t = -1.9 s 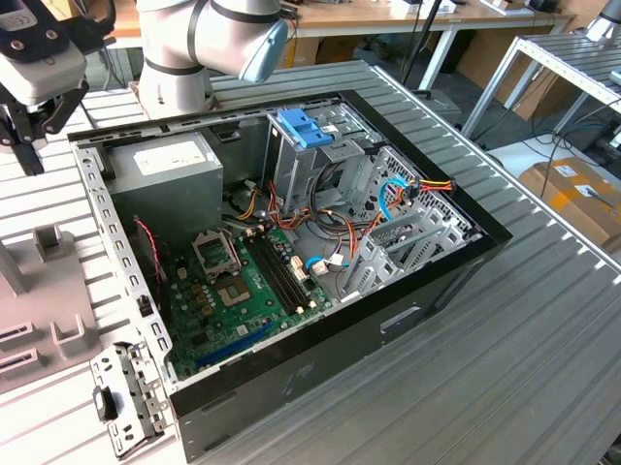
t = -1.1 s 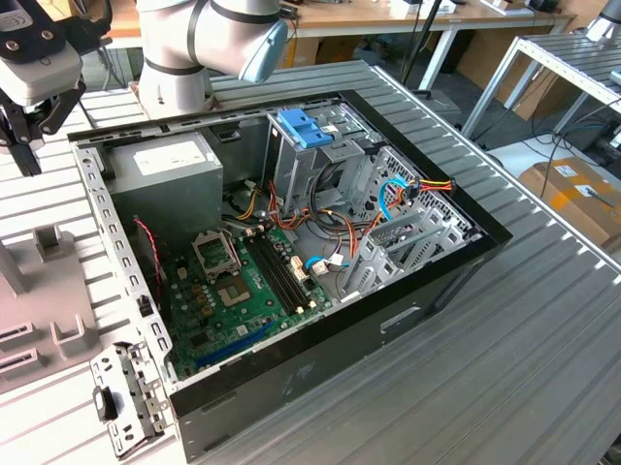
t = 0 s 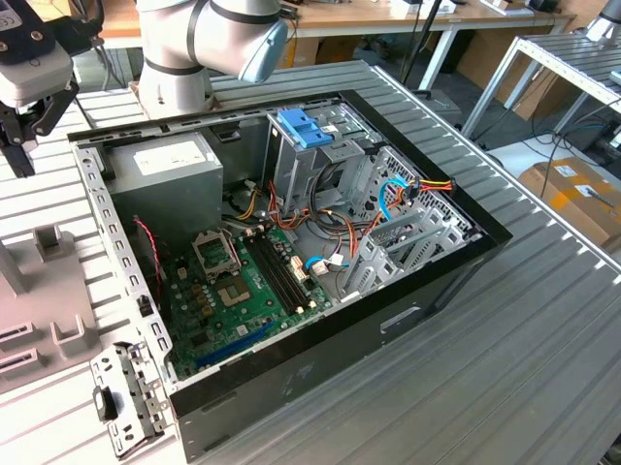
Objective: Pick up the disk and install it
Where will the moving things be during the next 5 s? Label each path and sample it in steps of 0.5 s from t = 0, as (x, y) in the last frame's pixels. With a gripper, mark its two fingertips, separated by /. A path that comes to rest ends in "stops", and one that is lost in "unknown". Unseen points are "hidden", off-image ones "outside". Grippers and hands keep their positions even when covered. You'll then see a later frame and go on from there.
gripper: (32, 176)/(32, 176) (30, 176)/(30, 176) (28, 177)/(28, 177) (27, 177)/(26, 177) (24, 178)/(23, 178) (23, 178)/(22, 178) (21, 178)/(21, 179) (20, 179)/(19, 179) (18, 179)/(18, 179) (14, 180)/(13, 180) (10, 181)/(9, 181)

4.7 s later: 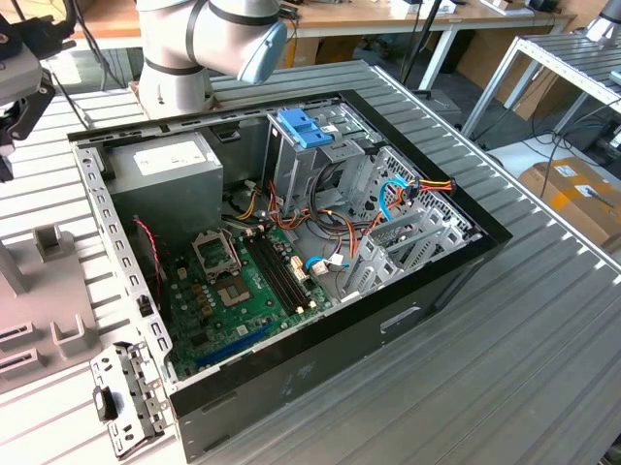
gripper: (12, 181)/(11, 181) (9, 181)/(9, 182) (8, 182)/(7, 182) (6, 182)/(5, 182) (4, 183)/(4, 183) (3, 183)/(2, 183) (1, 184)/outside outside outside stops

